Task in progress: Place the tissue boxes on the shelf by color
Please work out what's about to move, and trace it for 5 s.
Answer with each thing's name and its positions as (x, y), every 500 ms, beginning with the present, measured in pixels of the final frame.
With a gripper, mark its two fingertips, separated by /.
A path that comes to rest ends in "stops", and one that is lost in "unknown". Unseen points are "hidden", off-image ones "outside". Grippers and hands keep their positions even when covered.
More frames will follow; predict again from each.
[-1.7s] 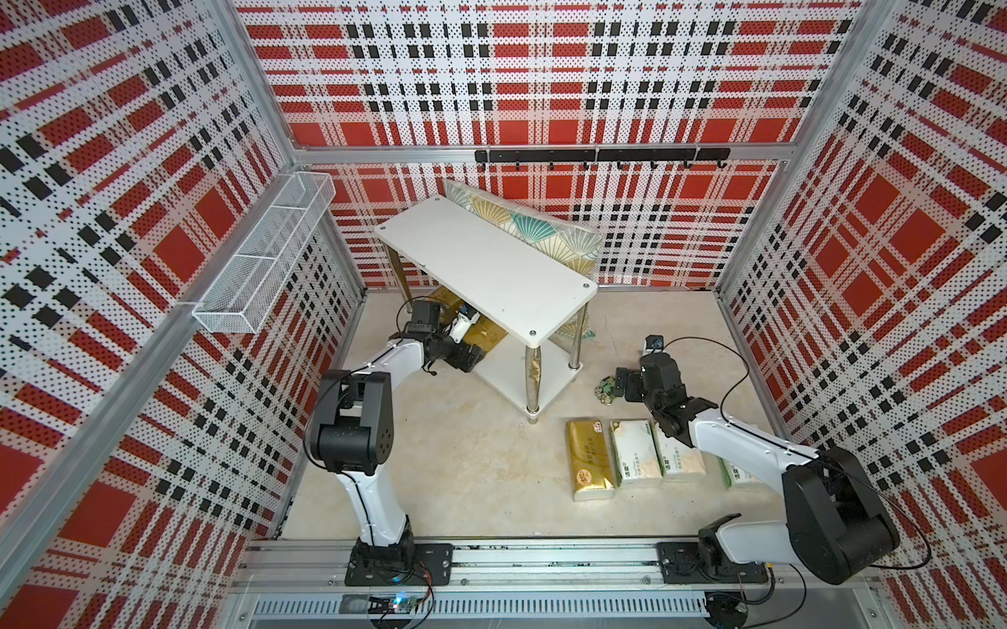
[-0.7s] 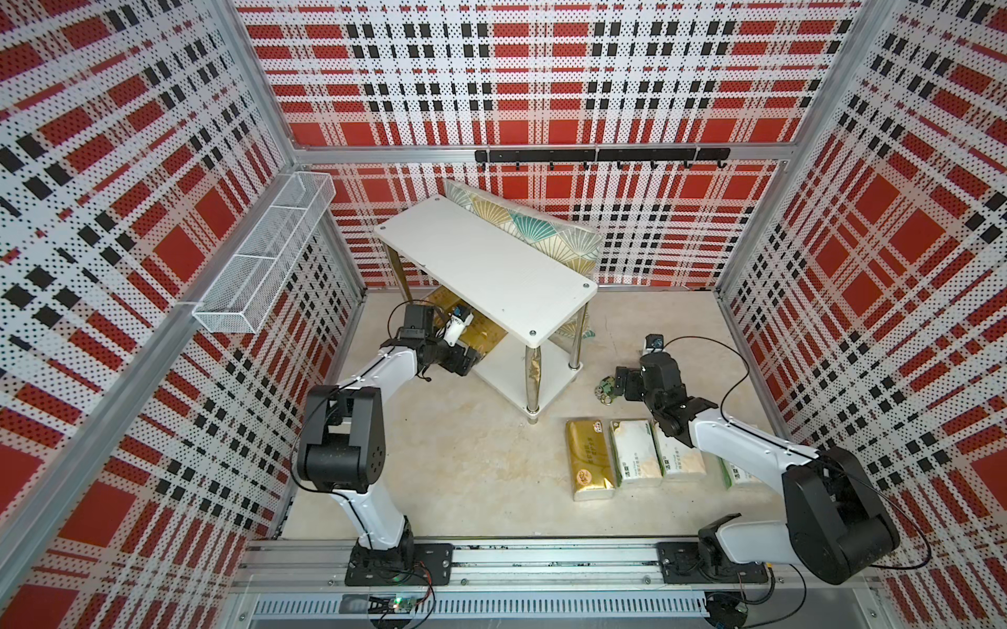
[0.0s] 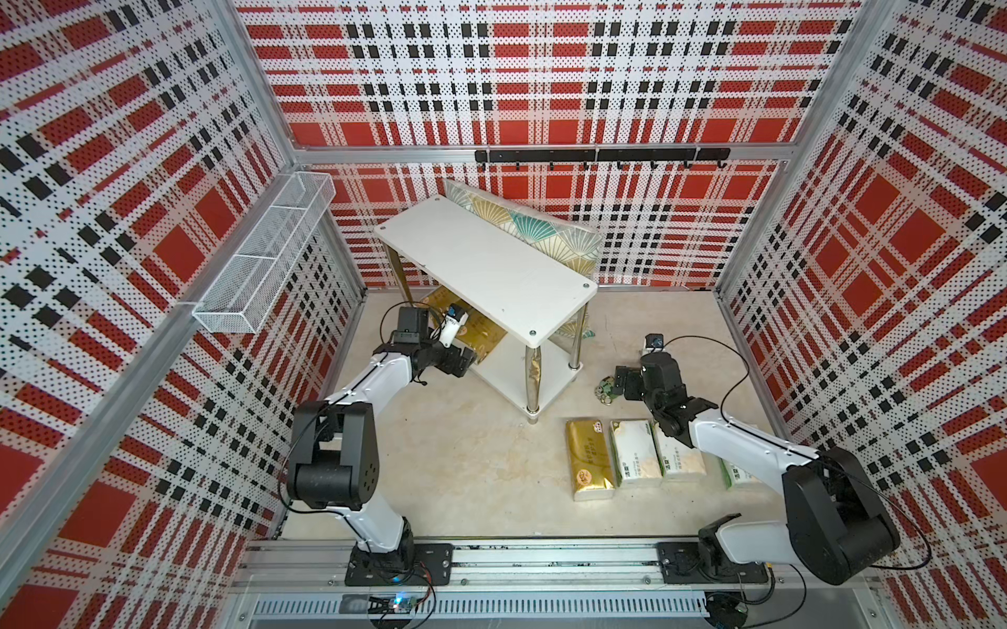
robot's left gripper: (448, 342)/(475, 358) (445, 341)/(473, 356) (440, 338)/(470, 353) (428, 333)/(462, 342) (449, 377)/(487, 374) (491, 418)/(532, 419) (531, 443)/(574, 446) (560, 453)/(604, 456) (564, 465)/(608, 469) (573, 474)/(618, 478) (562, 480)/(605, 485)

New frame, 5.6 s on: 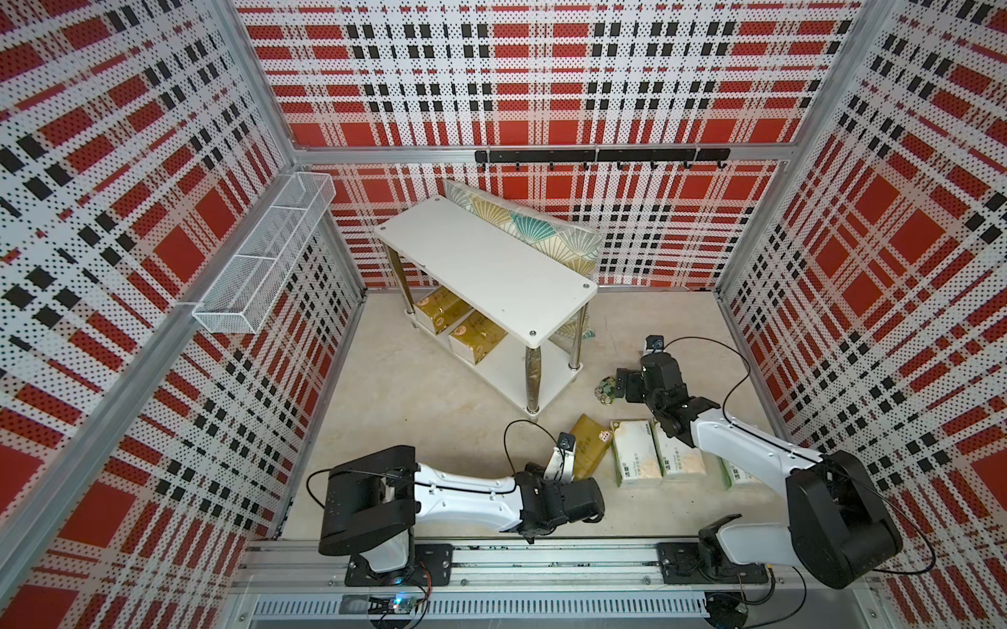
gold tissue pack: (581, 451) (581, 451) (581, 451) (581, 451) (580, 451) (575, 451) (556, 447) (524, 432) (511, 404) (498, 377) (502, 363)
robot's left gripper: (544, 471)/(585, 485) (553, 466)/(593, 484) (553, 465)/(593, 485) (554, 467)/(594, 486) (556, 466)/(592, 482) (552, 469)/(586, 485) (532, 468)/(566, 481) (498, 457)/(533, 459) (461, 425)/(495, 421) (466, 396)/(498, 401) (475, 379)/(505, 391)

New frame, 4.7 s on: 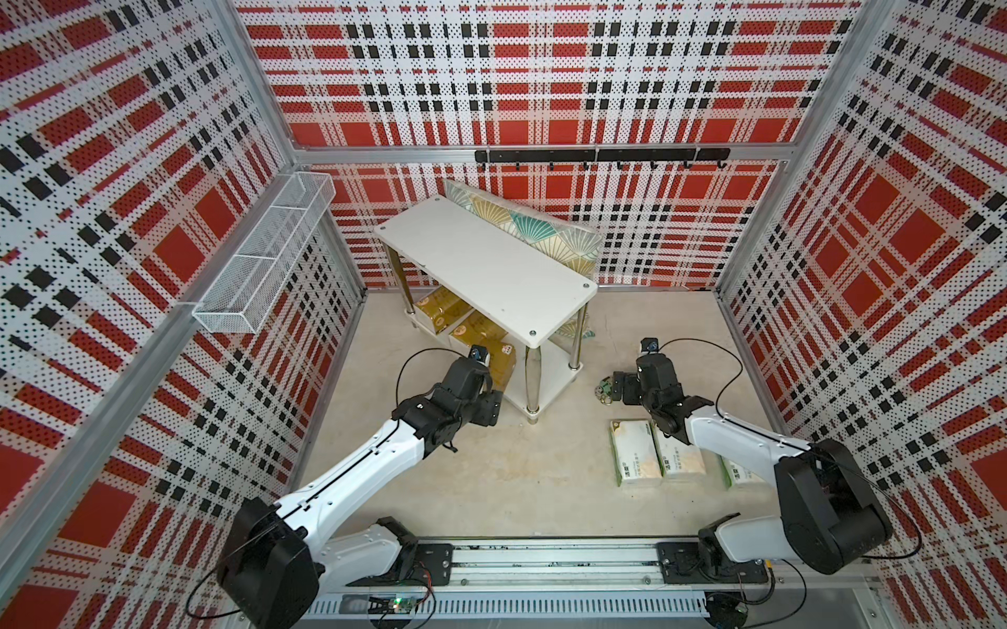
gold tissue pack: (493, 366) (507, 361) (519, 359) (523, 359) stops
robot's left gripper: (465, 390)/(497, 399) (480, 376)/(508, 389) (494, 367)/(518, 382) (499, 366)/(522, 381) (501, 364)/(524, 379) (503, 368)/(526, 384) stops

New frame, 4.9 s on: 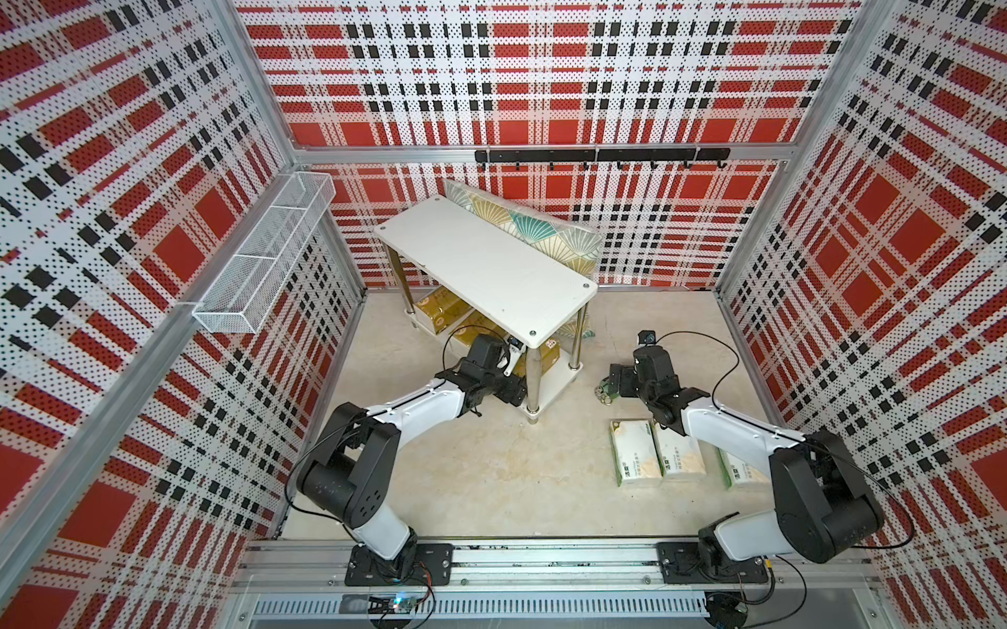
robot's left gripper: (503, 367)/(531, 386) (502, 366)/(531, 385) (501, 364)/(531, 384) (499, 361)/(530, 381) (491, 361)/(523, 382) (470, 361)/(505, 379) (420, 362)/(461, 358) (437, 396)/(477, 384) (471, 447)/(512, 443) (505, 455)/(546, 462) (516, 446)/(557, 457)
robot's right gripper: (613, 370)/(651, 371) (613, 370)/(651, 371) (612, 369)/(650, 371) (612, 369)/(650, 371) (612, 369)/(650, 371) (612, 369)/(650, 371) (610, 373)/(648, 373) (609, 385)/(646, 383) (615, 405)/(652, 404) (615, 420)/(652, 419) (613, 431)/(651, 430)

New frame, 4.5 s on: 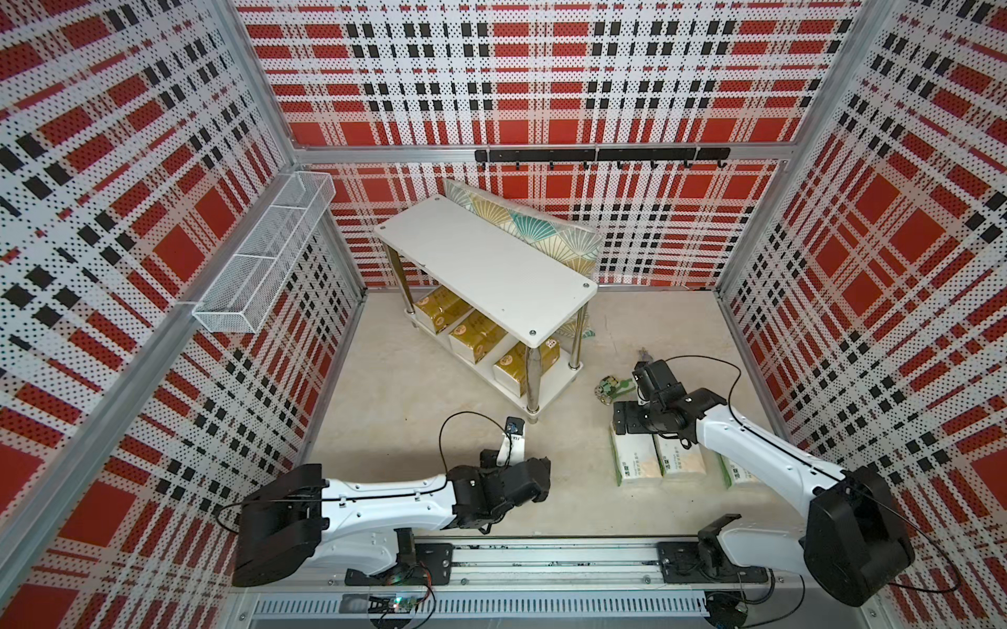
white and green tissue pack: (636, 451) (636, 451) (636, 451) (635, 451) (632, 451) (623, 451) (614, 450) (607, 448) (602, 446) stops
robot's left gripper: (505, 455)/(546, 462) (516, 446)/(557, 457) (518, 445)/(559, 459) (538, 452)/(578, 475) (560, 457)/(599, 487) (573, 459)/(609, 492) (583, 458)/(617, 493) (593, 453)/(626, 489) (588, 449)/(622, 482) (582, 445)/(615, 476) (578, 448)/(610, 479)
robot's right gripper: (615, 420)/(652, 419) (613, 431)/(651, 430) (610, 433)/(649, 433) (612, 433)/(647, 436) (614, 428)/(646, 439) (609, 427)/(638, 441) (604, 421)/(631, 438) (601, 420)/(628, 438) (596, 421)/(623, 439) (592, 418)/(617, 437) (589, 419)/(614, 437)

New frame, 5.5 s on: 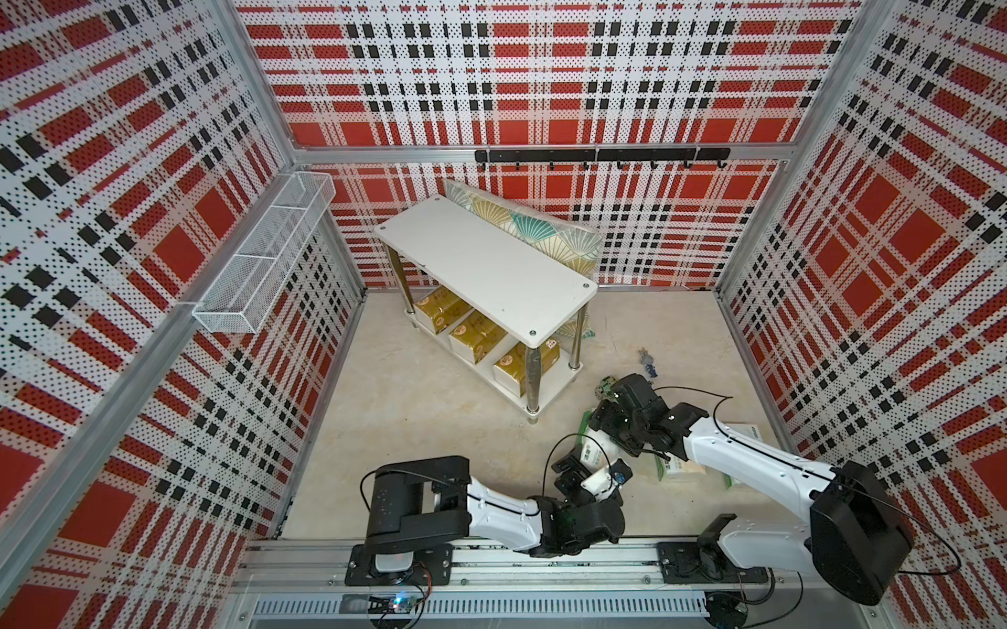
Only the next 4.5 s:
white and green tissue pack: (596, 447) (596, 445) (599, 444) (602, 446) (604, 441) (603, 424) (601, 406) (604, 379) (576, 330) (544, 283)
robot's left gripper: (579, 445)/(610, 476) (581, 443)/(610, 469) (584, 442)/(613, 468) (583, 441)/(611, 468) (586, 440)/(614, 467) (584, 432)/(611, 460) (576, 405)/(605, 432) (583, 373)/(613, 402) (554, 326)/(584, 354) (520, 281)/(550, 306)
robot's right gripper: (588, 420)/(613, 438) (588, 420)/(613, 438) (588, 414)/(623, 433) (609, 399)/(647, 415) (625, 390)/(666, 402) (627, 384)/(667, 395) stops

